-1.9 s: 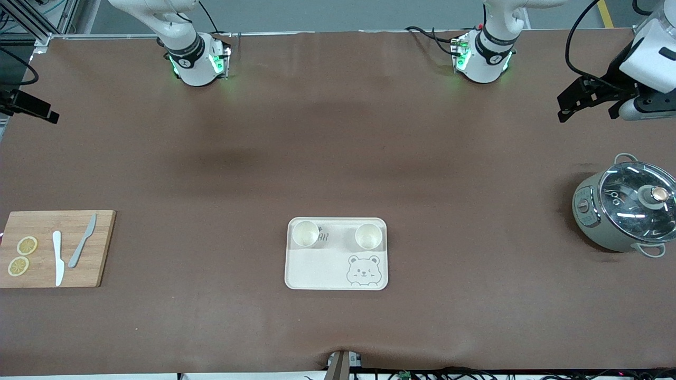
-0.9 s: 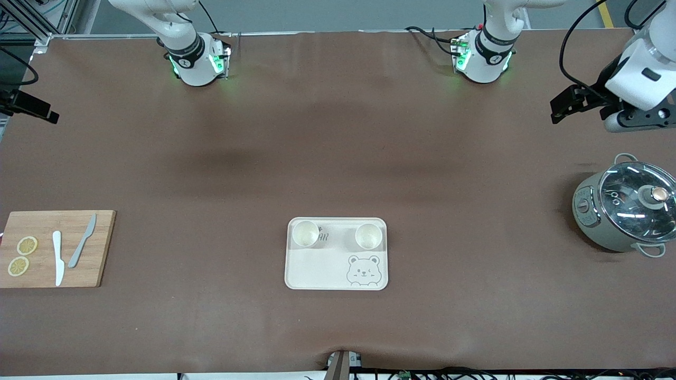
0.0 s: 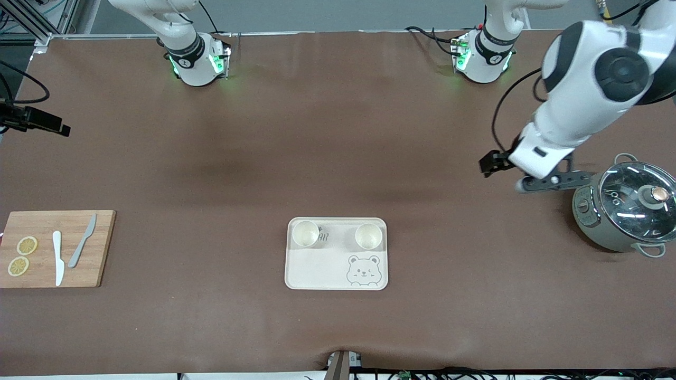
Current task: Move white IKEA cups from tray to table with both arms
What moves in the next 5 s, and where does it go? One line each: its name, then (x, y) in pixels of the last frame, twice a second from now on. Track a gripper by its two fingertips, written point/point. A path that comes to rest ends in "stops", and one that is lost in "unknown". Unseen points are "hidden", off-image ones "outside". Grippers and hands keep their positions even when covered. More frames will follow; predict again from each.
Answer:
white cup: (306, 233) (306, 233) (306, 233) (306, 233) (306, 233) (306, 233) (306, 233) (306, 233) (306, 233) (303, 234) (272, 231)
white cup: (369, 235) (369, 235) (369, 235) (369, 235) (373, 236) (390, 239) (432, 237) (473, 235) (489, 230) (494, 224) (496, 222)
robot's left gripper: (483, 175)/(520, 171) (407, 199)/(440, 193) (376, 231)/(405, 224) (370, 238)/(391, 232) (380, 235)/(381, 235) (399, 242)/(400, 242) (465, 241)/(466, 240) (488, 233)/(489, 232) (500, 227)/(501, 227) (504, 220)/(505, 219) (498, 224)/(513, 217)
robot's right gripper: (30, 128)/(69, 132) (33, 136)/(71, 140) (34, 140)/(72, 144) (61, 155)/(96, 157) (102, 199)/(134, 201) (174, 208)/(202, 214) (230, 218)/(254, 229) (272, 218)/(294, 233) (284, 223)/(301, 235) (297, 227)/(298, 228) (271, 231)/(271, 231)

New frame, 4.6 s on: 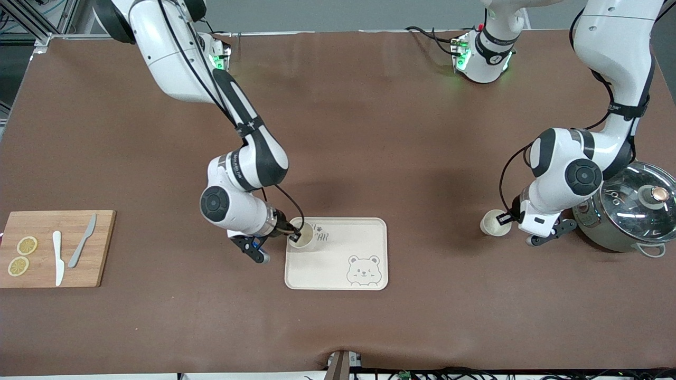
white cup: (302, 234) (260, 230) (211, 218) (159, 202) (147, 199) stops
robot's left gripper: (504, 220)/(506, 219) (498, 225)/(518, 216) (522, 223)/(550, 209) (555, 209)/(590, 195) (583, 190)/(623, 176) (592, 172)/(635, 158) (594, 165)/(639, 153) (594, 156)/(640, 146) (593, 145)/(639, 134) (582, 142)/(625, 134) (563, 134)/(607, 130)
robot's right gripper: (296, 230)/(297, 231) (258, 229)/(259, 230) (194, 207)/(195, 207) (148, 202)/(148, 202) (135, 202)/(136, 202) (134, 197)/(150, 194) (103, 214)/(131, 206) (42, 235)/(83, 229) outside/(39, 160) (1, 118)/(50, 119) (12, 118)/(56, 118)

